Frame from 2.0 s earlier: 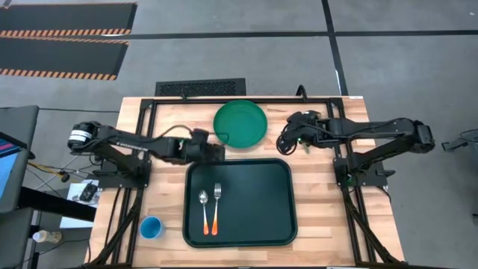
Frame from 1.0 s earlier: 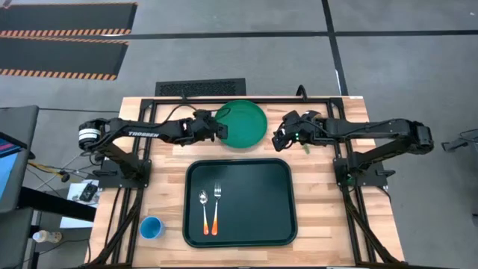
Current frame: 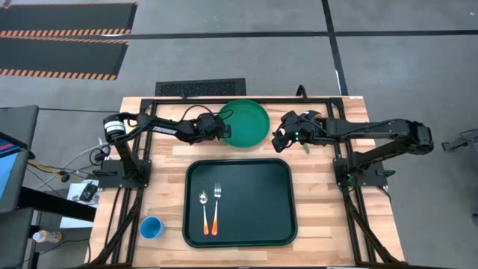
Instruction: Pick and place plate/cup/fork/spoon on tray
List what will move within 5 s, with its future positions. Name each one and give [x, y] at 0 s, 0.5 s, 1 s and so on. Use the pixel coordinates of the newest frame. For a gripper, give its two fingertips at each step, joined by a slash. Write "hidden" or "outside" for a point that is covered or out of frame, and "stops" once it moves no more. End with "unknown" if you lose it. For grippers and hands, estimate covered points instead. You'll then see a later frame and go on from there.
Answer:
green plate: [243, 123] [250, 129] [264, 159] [265, 189] [266, 209] stops
robot's left gripper: [218, 130]/[221, 130] [225, 124]/[225, 124] [240, 142]/[240, 142] [241, 178]/[241, 178] [247, 185]/[247, 185] [246, 187]/[248, 190] [243, 189]/[250, 197] [233, 190]/[240, 199] [172, 206]/[182, 214] [151, 200]/[158, 210] [153, 207]/[156, 219]
robot's right gripper: [272, 133]/[280, 127] [273, 131]/[282, 125] [296, 114]/[303, 109] [301, 114]/[308, 109] [299, 116]/[307, 111] [299, 117]/[307, 111] [299, 118]/[307, 111] [300, 119]/[308, 113] stops

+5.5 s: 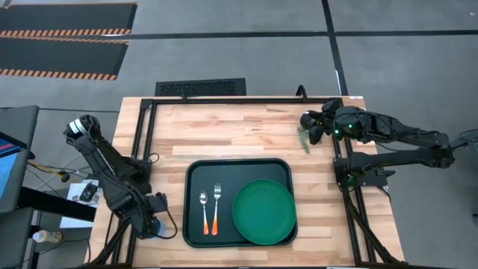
blue cup: [152, 228] [174, 204] [199, 181] [234, 163] [256, 154] [257, 158] [258, 163] [253, 165] stops
robot's left gripper: [154, 211]/[155, 220] [152, 218]/[152, 218] [189, 170]/[189, 170] [228, 144]/[228, 144] [254, 147]/[254, 147] [254, 154]/[254, 154] [253, 155]/[253, 155] [248, 156]/[248, 156] [246, 157]/[246, 157] [246, 157]/[248, 159] [249, 151]/[253, 157]

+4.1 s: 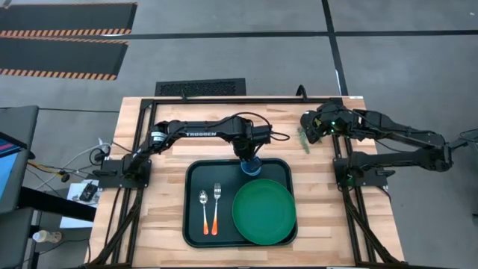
robot's left gripper: [246, 158]/[246, 158] [247, 156]/[248, 159] [249, 150]/[253, 156] [211, 108]/[217, 116] [172, 133]/[178, 138] [172, 149]/[174, 152] [173, 161]/[174, 163] [145, 187]/[137, 195] [157, 191]/[149, 198] [166, 193]/[160, 201] [173, 188]/[168, 196]
robot's right gripper: [306, 124]/[316, 118] [306, 124]/[316, 118] [305, 123]/[315, 117] [328, 111]/[336, 103] [323, 131]/[325, 123] [320, 131]/[322, 123] [318, 134]/[321, 126] [320, 144]/[317, 132] [311, 146]/[308, 135] [302, 157]/[299, 146] [297, 157]/[297, 145]

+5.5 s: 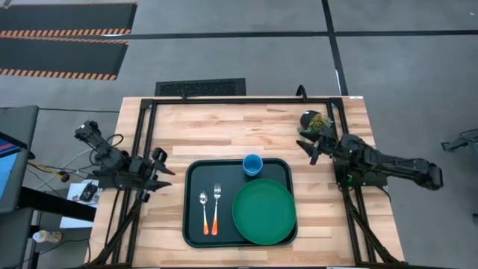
robot's left gripper: [174, 175]/[171, 184] [181, 174]/[178, 182] [184, 168]/[182, 176] [182, 170]/[179, 178] [184, 172]/[180, 180] [187, 162]/[185, 169] stops
robot's right gripper: [296, 143]/[299, 135] [297, 138]/[301, 131] [297, 140]/[301, 132] [306, 132]/[308, 123] [300, 141]/[303, 131] stops

